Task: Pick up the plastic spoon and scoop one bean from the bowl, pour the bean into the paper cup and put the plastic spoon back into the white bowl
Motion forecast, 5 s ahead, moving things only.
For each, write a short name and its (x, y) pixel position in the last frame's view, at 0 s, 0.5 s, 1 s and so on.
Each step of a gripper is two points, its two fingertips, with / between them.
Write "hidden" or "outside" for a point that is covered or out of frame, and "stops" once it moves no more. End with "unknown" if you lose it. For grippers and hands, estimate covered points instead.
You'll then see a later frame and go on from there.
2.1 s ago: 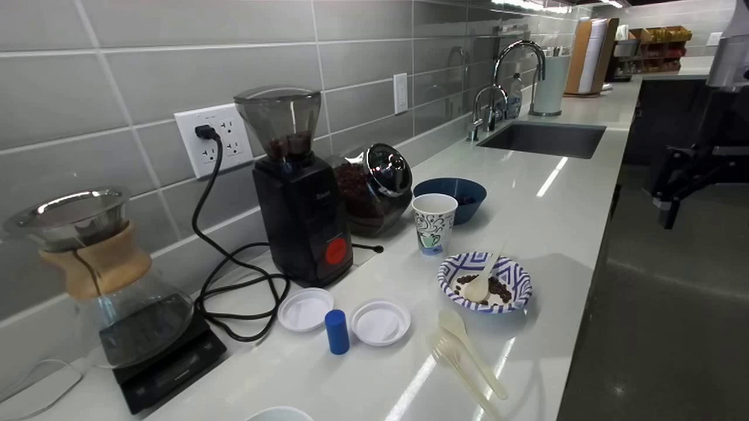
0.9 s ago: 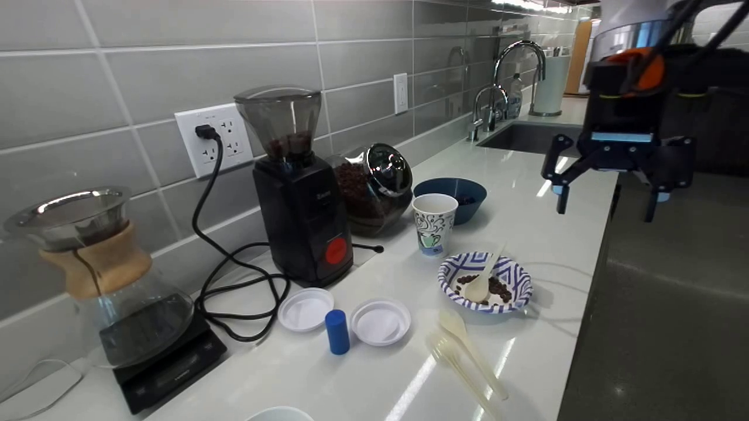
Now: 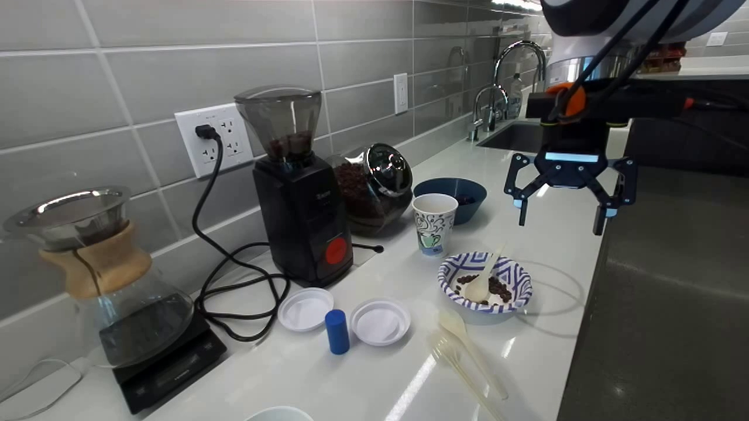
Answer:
cream plastic spoon: (482, 280) (482, 280) (482, 280) (482, 280) (482, 280) (489, 271) (497, 259) (503, 256) (508, 256) (509, 256) (514, 260)
gripper: (595, 232)/(526, 224) (550, 257)/(491, 244) (518, 268)/(475, 255) (498, 273)/(480, 267) (501, 273)/(472, 263) (488, 272)/(481, 270) (506, 255)/(498, 253) (510, 251)/(502, 249) (527, 249)/(520, 247) stops

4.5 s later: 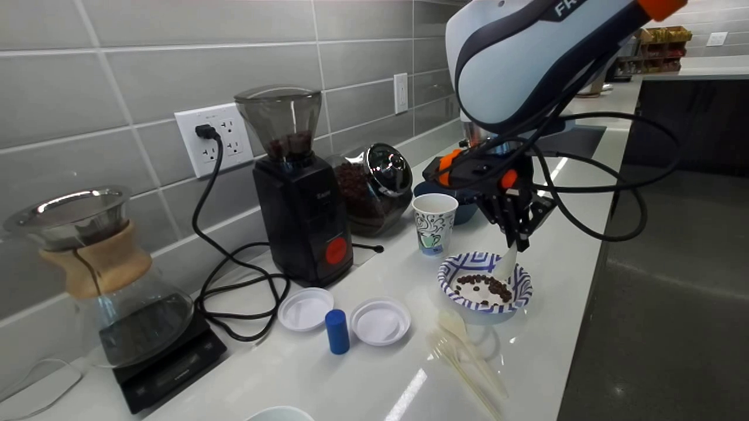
cream plastic spoon: (509, 256) (514, 260) (512, 263) (506, 260) (497, 259) (490, 255) (482, 250) (474, 245) (463, 246) (453, 247) (454, 251)
blue-patterned white bowl: (485, 283) (485, 283) (485, 283) (485, 283) (487, 282) (486, 278) (482, 272) (479, 266) (470, 262) (462, 261) (464, 264)
patterned paper cup: (434, 223) (434, 223) (433, 223) (432, 223) (433, 224) (431, 224) (428, 223) (425, 222) (417, 220) stops
coffee bean: (493, 285) (493, 285) (493, 285) (493, 285) (492, 283) (487, 278) (481, 272) (476, 266) (467, 264) (457, 263) (458, 268)
gripper: (522, 246)/(515, 243) (523, 247)/(517, 245) (530, 252)/(524, 249) (518, 249)/(514, 246) (510, 247)/(506, 244) (495, 243)/(491, 240) (482, 239)/(479, 236) (486, 237)/(482, 235) (476, 235)/(472, 232) (462, 238)/(458, 235) (465, 243)/(460, 240)

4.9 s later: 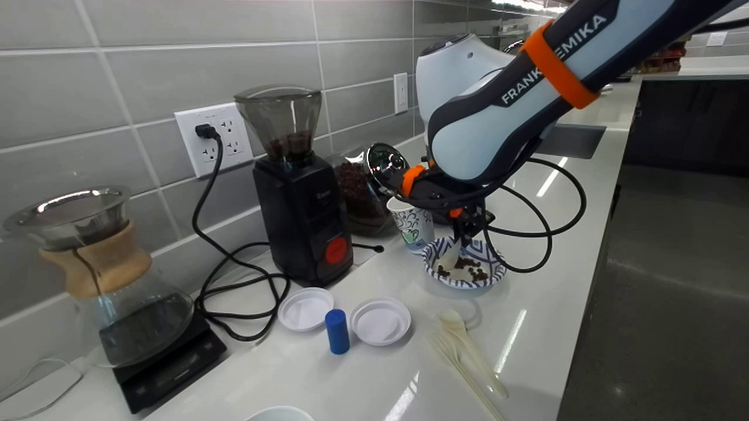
cream plastic spoon: (454, 249) (455, 256) (456, 264) (455, 273) (450, 279) (455, 283) (465, 286) (470, 253) (471, 206) (460, 189) (443, 183)
blue-patterned white bowl: (463, 263) (466, 268) (468, 272) (466, 276) (459, 282) (455, 286) stops
coffee bean: (459, 265) (457, 275) (455, 284) (451, 292) (443, 300) (444, 301) (449, 300) (451, 264) (451, 215) (442, 198) (429, 193)
gripper: (465, 242)/(460, 239) (460, 247)/(455, 244) (466, 255)/(460, 252) (465, 264)/(459, 261) (459, 273)/(452, 270) (461, 283)/(454, 280) (476, 288)/(469, 284) (481, 255)/(474, 252) (487, 204)/(482, 201) (476, 180)/(472, 177) (458, 179)/(454, 176)

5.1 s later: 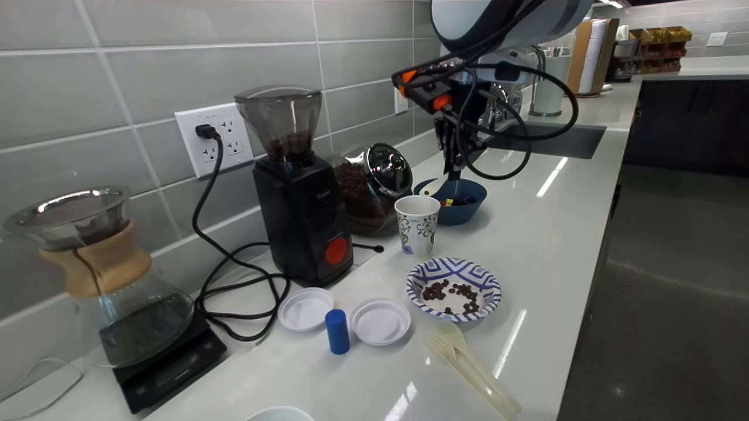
cream plastic spoon: (439, 181) (428, 181) (427, 179) (431, 178) (435, 179) (429, 202) (445, 254) (456, 283) (452, 291) stops
gripper: (454, 177)/(450, 174) (444, 172)/(440, 169) (435, 165)/(430, 162) (442, 156)/(437, 154) (447, 163)/(441, 161) (443, 190)/(437, 188) (458, 244)/(451, 241) (474, 276)/(467, 273) (481, 263)/(455, 250) (494, 230)/(437, 214) (491, 222)/(426, 218)

